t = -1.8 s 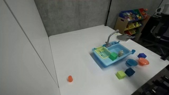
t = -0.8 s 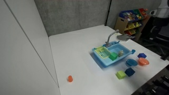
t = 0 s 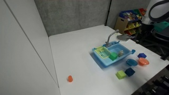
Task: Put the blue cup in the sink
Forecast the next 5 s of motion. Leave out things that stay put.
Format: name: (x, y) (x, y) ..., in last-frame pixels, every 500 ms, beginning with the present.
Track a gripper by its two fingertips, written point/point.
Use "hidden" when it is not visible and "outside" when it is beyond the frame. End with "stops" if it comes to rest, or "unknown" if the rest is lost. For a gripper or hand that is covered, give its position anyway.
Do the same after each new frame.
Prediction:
small blue cup: (133, 52) (133, 52) (133, 52) (133, 52) (133, 52) (133, 52) (133, 52) (133, 52) (133, 52) (132, 50) (130, 47)
gripper: (143, 40)/(138, 44) (141, 42)/(134, 44) (143, 43)/(135, 44) (143, 45)/(134, 45) (143, 47)/(134, 47) (141, 49)/(133, 49) (141, 49)/(133, 49) (137, 50)/(130, 50) (136, 51)/(129, 51) (133, 51)/(130, 51) (131, 48)/(128, 48)

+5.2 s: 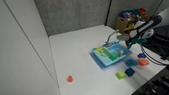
small blue cup: (129, 46) (126, 42) (125, 40) (124, 40) (119, 41) (116, 43) (116, 46) (116, 49) (115, 50) stops
gripper: (130, 46)/(127, 46) (126, 41)/(124, 42) (126, 39)/(123, 40) (125, 40)/(122, 40) (120, 39)/(117, 40) (116, 41)/(113, 42) (116, 46)/(114, 46) (116, 48)/(113, 48) (116, 49)/(113, 50) (117, 47)/(112, 49) (118, 43)/(112, 44)

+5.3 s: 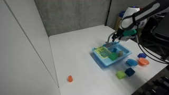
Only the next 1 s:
gripper: (119, 40)/(113, 41) (125, 36)/(119, 37) (134, 31)/(127, 33)

